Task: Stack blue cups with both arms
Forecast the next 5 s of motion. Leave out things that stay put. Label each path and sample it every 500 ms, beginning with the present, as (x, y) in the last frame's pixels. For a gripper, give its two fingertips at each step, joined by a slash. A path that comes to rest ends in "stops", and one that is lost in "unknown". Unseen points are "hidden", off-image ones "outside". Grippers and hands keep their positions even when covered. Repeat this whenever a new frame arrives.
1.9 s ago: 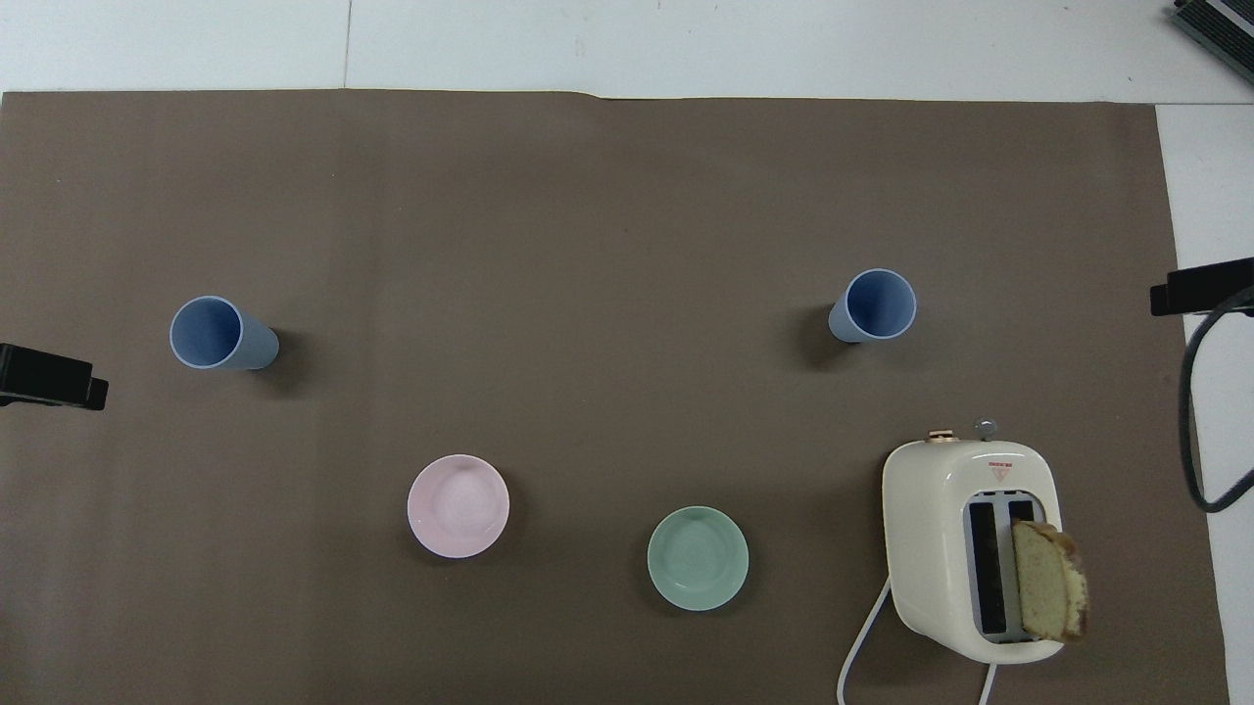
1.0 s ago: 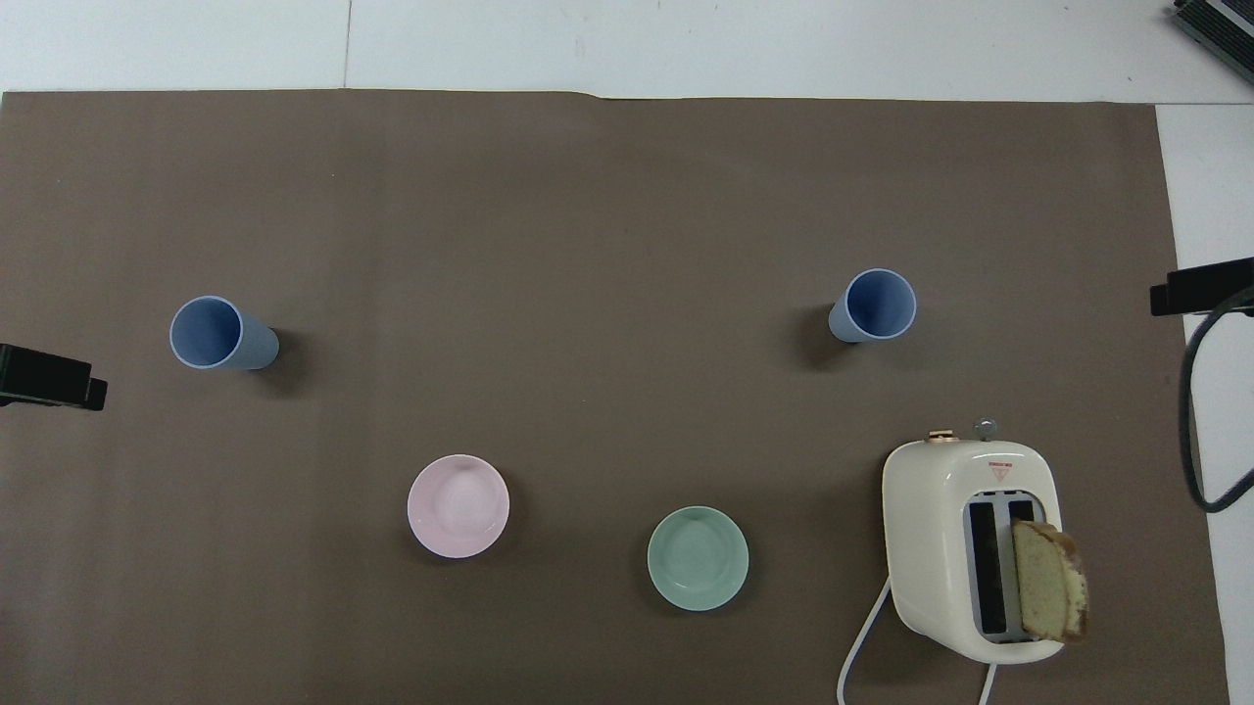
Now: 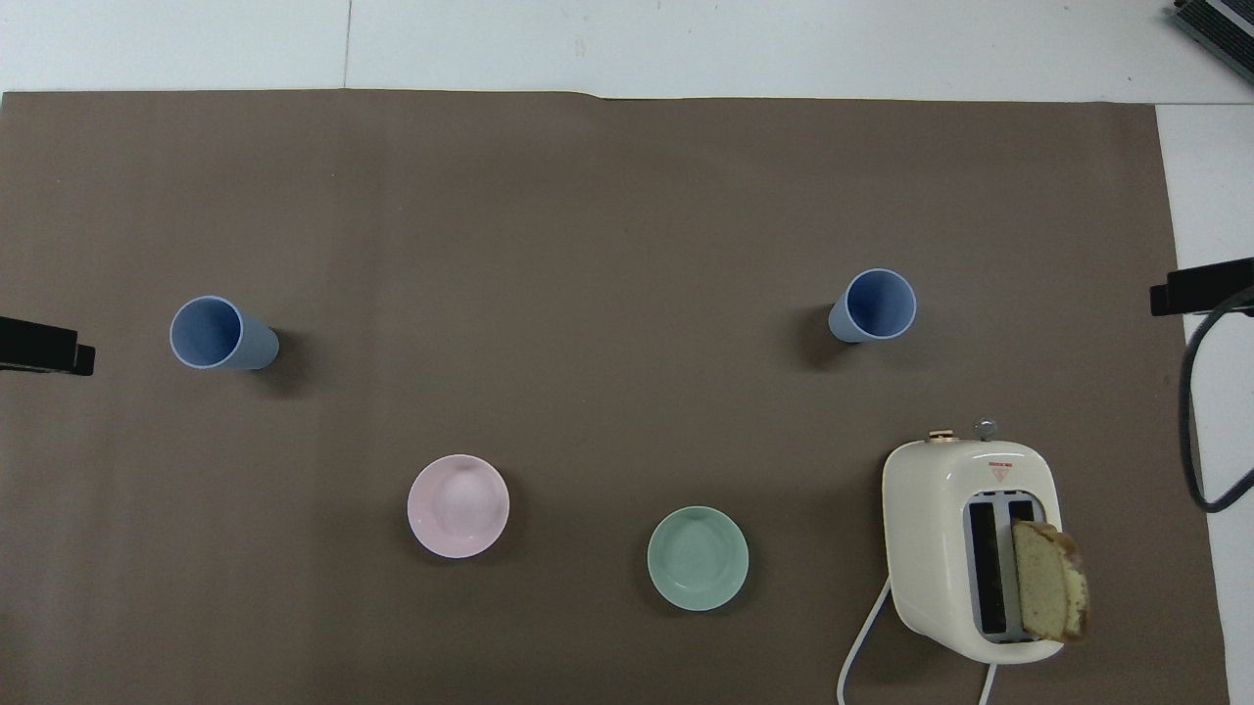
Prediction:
blue cup: (223, 335) (223, 335) (223, 335) (223, 335) (224, 332) (243, 280) (397, 279) (528, 299) (573, 323) (574, 334) (569, 335)
robot's left gripper: (64, 342)/outside (78, 290)/outside (183, 329)/(105, 341) (203, 347)/(132, 359) (185, 341)/(179, 343) (201, 284)/(198, 285) (395, 292)/(392, 294) (526, 314)/(523, 316) (541, 332)/(539, 334) (549, 339)/(532, 348) (459, 282)/(382, 307)

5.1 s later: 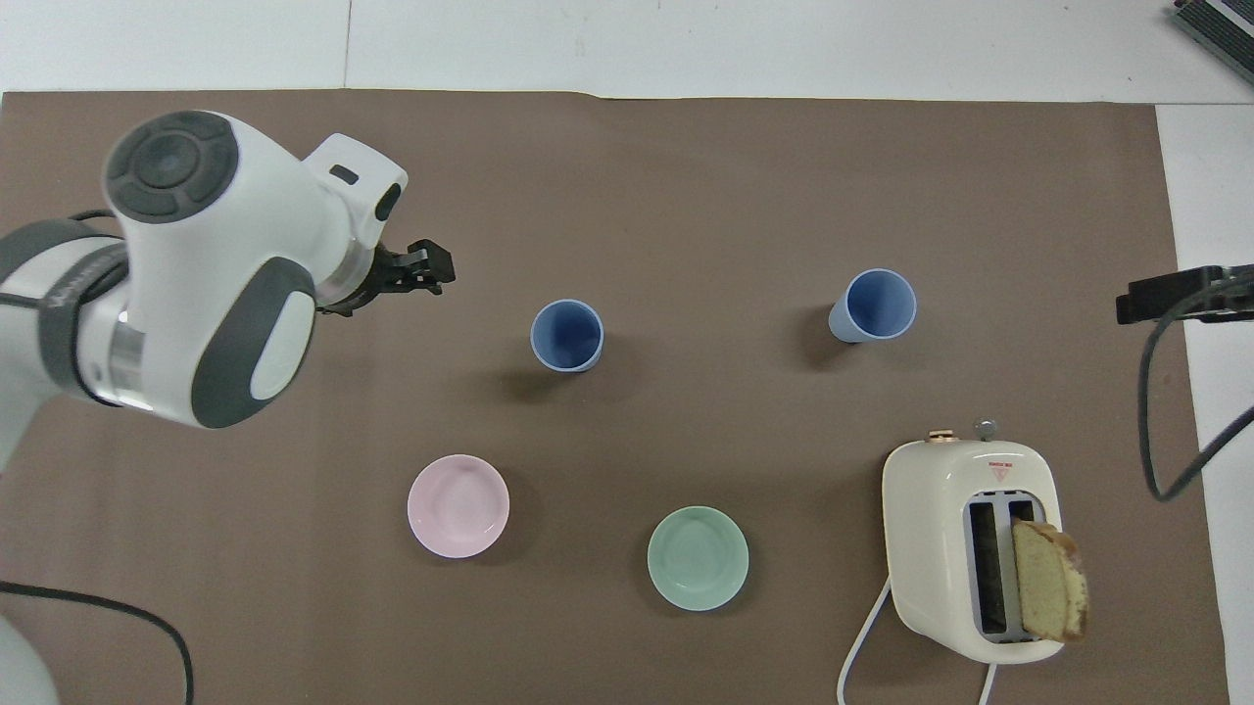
blue cup: (872, 307) (872, 307) (872, 307) (872, 307) (870, 307) (873, 303) (849, 278) (794, 263) (728, 264) (643, 270) (579, 291)
robot's left gripper: (428, 284)/(347, 305) (280, 318)/(183, 315) (187, 348)/(77, 334) (106, 372)/outside (112, 355)/outside (129, 355)/(13, 344) (132, 354)/(15, 347) (132, 354)/(14, 347) (135, 347)/(18, 341) (141, 350)/(26, 344) (142, 352)/(27, 345)
robot's right gripper: (1239, 305)/(1125, 309) (1139, 304)/(1041, 308) (1020, 292)/(939, 297) (968, 290)/(896, 295) (941, 301)/(872, 308) (909, 304)/(894, 306) (883, 280)/(879, 280) (818, 274)/(813, 273) (722, 268)/(718, 267) (656, 282)/(651, 282) (619, 301)/(614, 301)

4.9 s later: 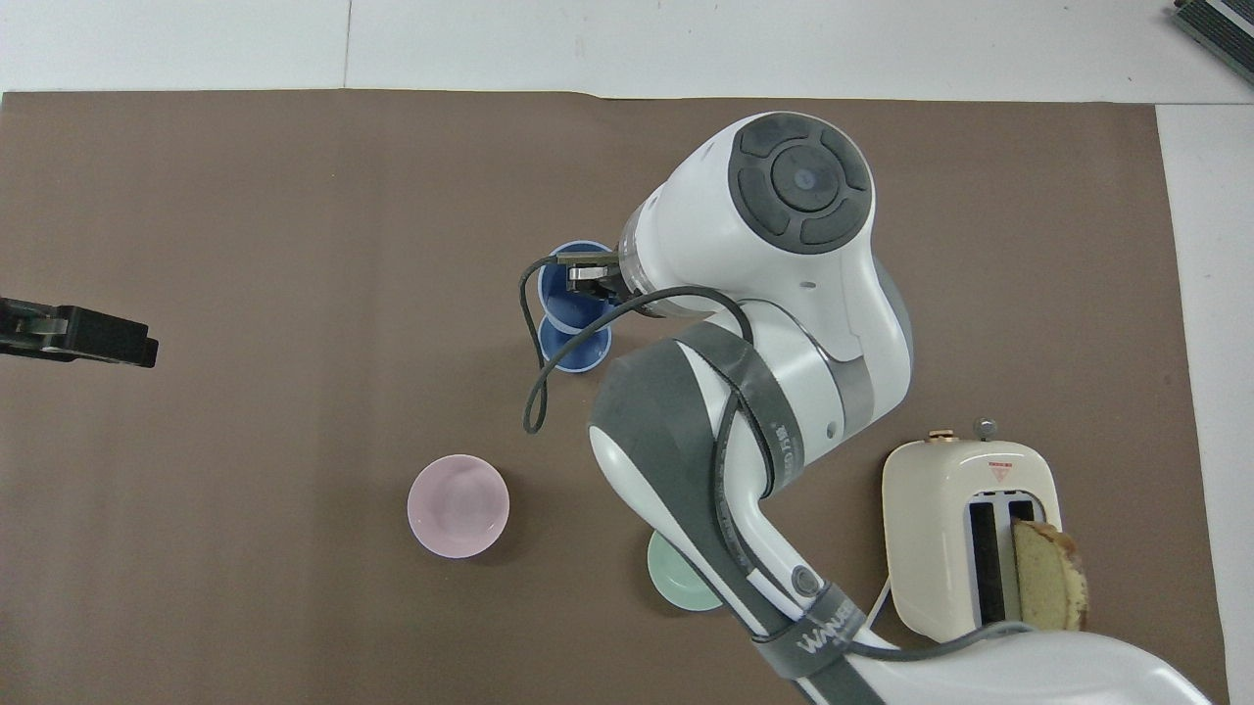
blue cup: (580, 288) (576, 300) (575, 309) (576, 321) (577, 329) stops
robot's right gripper: (621, 296)/(617, 296) (616, 309)/(612, 309) (613, 316)/(609, 315) (616, 324)/(612, 324) (620, 329)/(612, 329) (643, 326)/(588, 324) (722, 283)/(643, 278) (876, 240)/(791, 231) (1047, 242)/(950, 236) (1174, 264)/(1065, 262) (1204, 269)/(1091, 267)

